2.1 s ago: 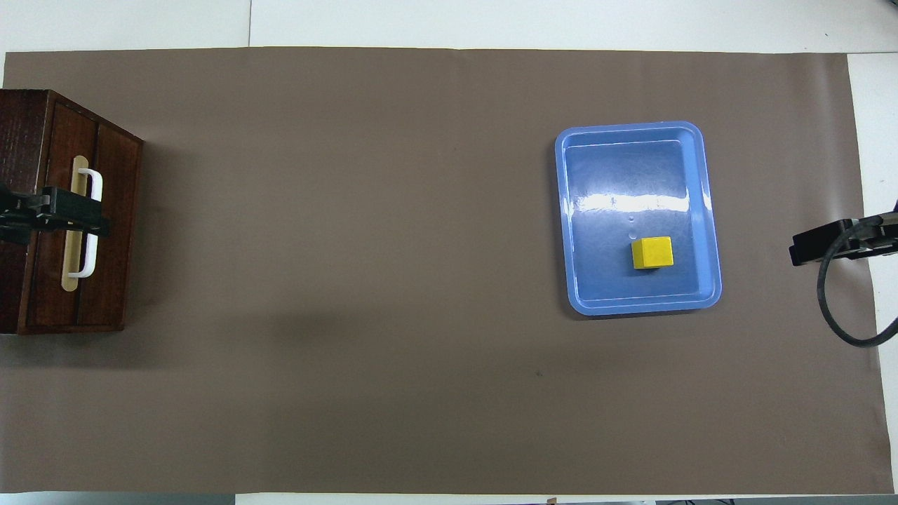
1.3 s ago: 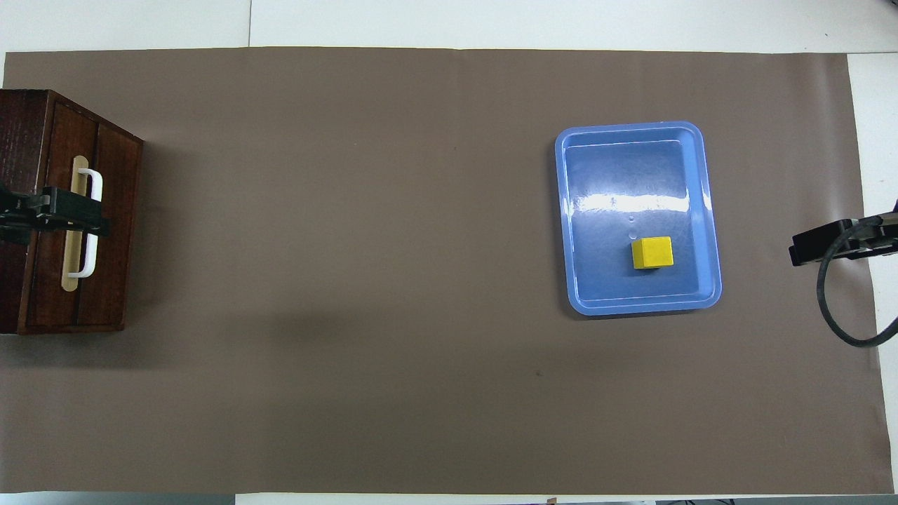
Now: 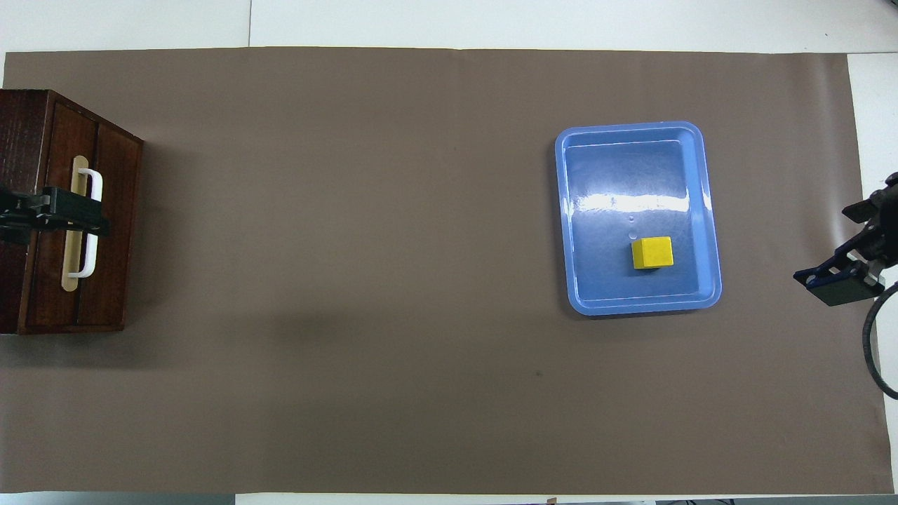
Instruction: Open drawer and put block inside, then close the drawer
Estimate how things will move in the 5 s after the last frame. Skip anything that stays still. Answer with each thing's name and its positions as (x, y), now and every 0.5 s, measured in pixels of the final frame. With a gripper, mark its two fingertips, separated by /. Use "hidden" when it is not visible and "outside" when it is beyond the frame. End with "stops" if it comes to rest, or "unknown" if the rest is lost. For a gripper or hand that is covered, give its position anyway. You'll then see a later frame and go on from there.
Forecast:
robot's right gripper: (850, 217)/(805, 277) (796, 232)/(780, 301) (757, 241)/(755, 306) (730, 246)/(736, 305) (708, 238)/(713, 293) (689, 237)/(693, 288) (672, 230)/(678, 281) (668, 229)/(674, 279) (661, 230)/(669, 280) (659, 232)/(667, 280) (656, 242)/(660, 271)

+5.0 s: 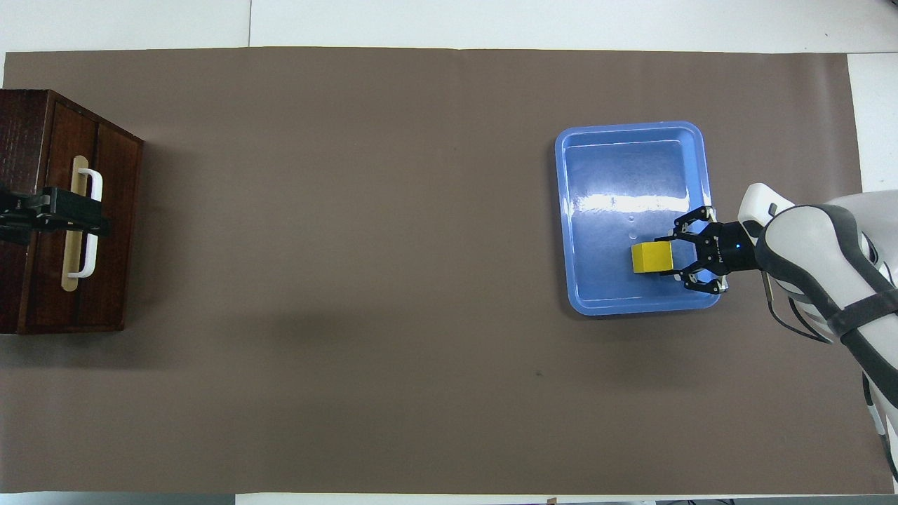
yellow block: (652, 257) (649, 245) (601, 218) (535, 212) (476, 214) (441, 221) (418, 222) (413, 223) (404, 223) (405, 223) (423, 218)
robot's left gripper: (99, 225)/(24, 233) (100, 226)/(25, 233) (101, 215)/(28, 245) (191, 172)/(158, 238) (342, 162)/(338, 227) (388, 178)/(388, 242) (386, 168)/(388, 232) (380, 181)/(379, 244) (282, 168)/(250, 220) (187, 192)/(118, 202) (140, 207)/(74, 197)
robot's right gripper: (656, 242)/(660, 271) (651, 224)/(655, 254) (618, 203)/(620, 235) (542, 196)/(541, 230) (474, 201)/(472, 237) (437, 209)/(435, 245) (430, 205)/(428, 242) (430, 203)/(426, 240) (417, 207)/(413, 244) (417, 207)/(413, 244) (425, 203)/(421, 240)

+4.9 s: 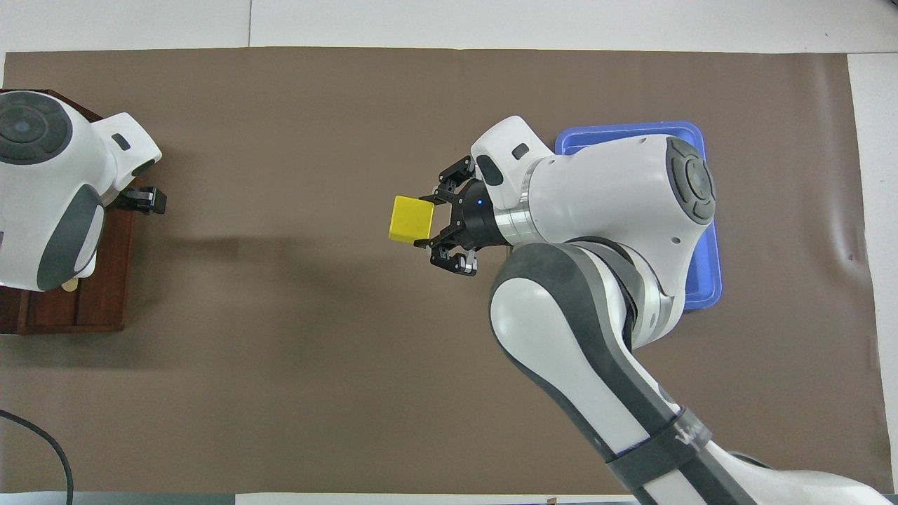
yellow block: (411, 220) (474, 207) (532, 199) (567, 200) (574, 199) (585, 196) (590, 195) (590, 195) (579, 198) (499, 216) (443, 229)
wooden drawer with white handle: (59, 220) (59, 220) (66, 219) (105, 220) (125, 222) (115, 223) stops
robot's left gripper: (145, 204)/(77, 196) (150, 218)/(87, 202) (181, 208)/(120, 203) (256, 204)/(199, 207) (285, 209)/(228, 212) (266, 205)/(209, 210) (253, 208)/(192, 211) (288, 172)/(231, 200) (348, 150)/(327, 209) (390, 162)/(379, 224) (414, 180)/(409, 242)
robot's right gripper: (420, 205)/(416, 242) (486, 190)/(481, 226) (544, 184)/(540, 218) (579, 185)/(575, 217) (580, 185)/(578, 218) (597, 181)/(593, 213) (599, 181)/(595, 213) (599, 181)/(595, 213) (598, 181)/(595, 214) (523, 193)/(523, 229) (453, 211)/(455, 248)

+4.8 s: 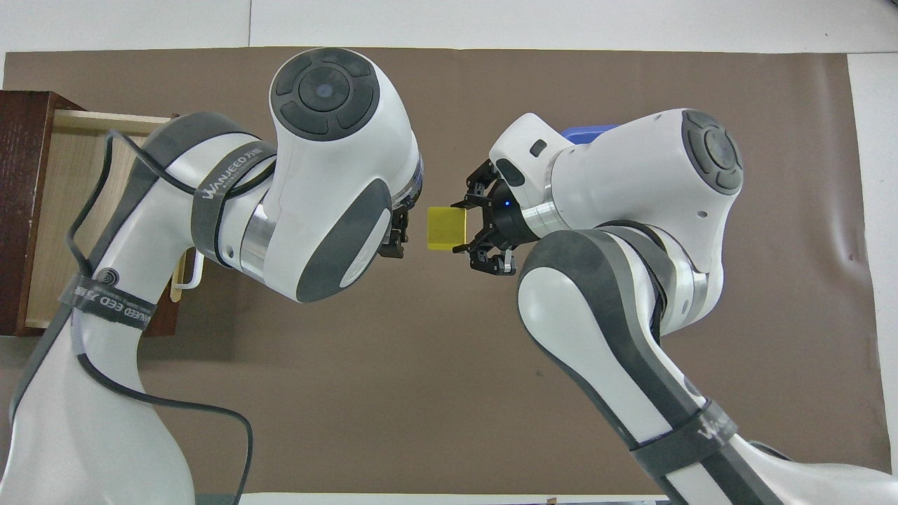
yellow block: (446, 229) (437, 230) (432, 231) (429, 229) (422, 226) (410, 223) (371, 214) (204, 176) (79, 188) (97, 221) (122, 236)
robot's left gripper: (407, 172)/(400, 234) (428, 194)/(423, 256) (430, 211)/(428, 251) (428, 209)/(426, 247) (422, 203)/(422, 242) (406, 203)/(406, 239) (372, 197)/(372, 232) (162, 150)/(161, 191) (57, 171)/(50, 209) (114, 210)/(106, 243) (119, 204)/(107, 247)
robot's right gripper: (460, 208)/(462, 245) (448, 209)/(449, 246) (443, 212)/(444, 249) (440, 209)/(441, 257) (435, 202)/(435, 267) (444, 195)/(443, 260) (466, 191)/(464, 258) (531, 180)/(524, 248) (616, 178)/(591, 244) (726, 179)/(682, 228) (817, 215)/(757, 249)

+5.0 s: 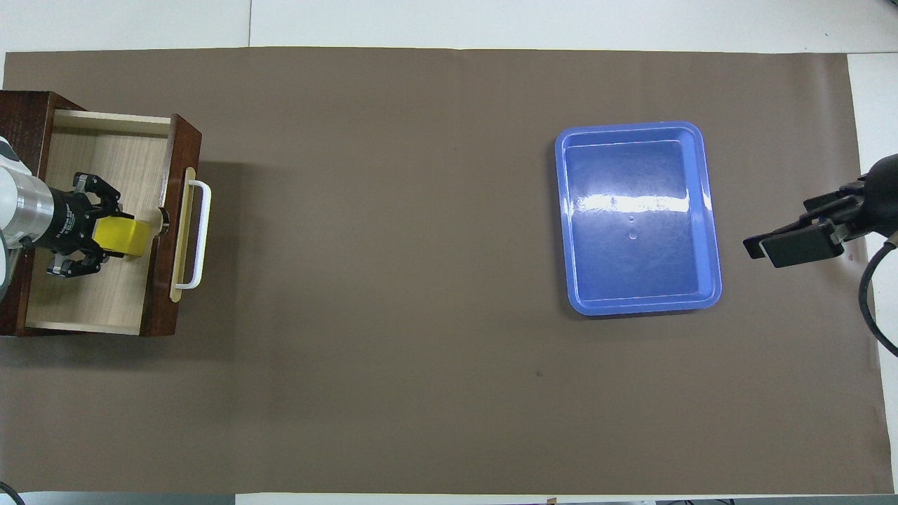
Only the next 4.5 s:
wooden drawer with white handle: (111, 223) (111, 223) (111, 223) (74, 222) (61, 220) stops
robot's left gripper: (121, 208)/(110, 248) (143, 165)/(124, 227) (187, 189)/(170, 244) (98, 182)/(79, 238) (72, 180)/(48, 236) (39, 199)/outside (86, 236)/(9, 252) (84, 235)/(6, 241) (79, 239)/outside (94, 227)/(13, 225)
robot's right gripper: (813, 213)/(755, 248) (876, 252)/(797, 264) outside/(828, 267) outside/(825, 256) outside/(816, 251) outside/(815, 248) (895, 249)/(811, 248) stops

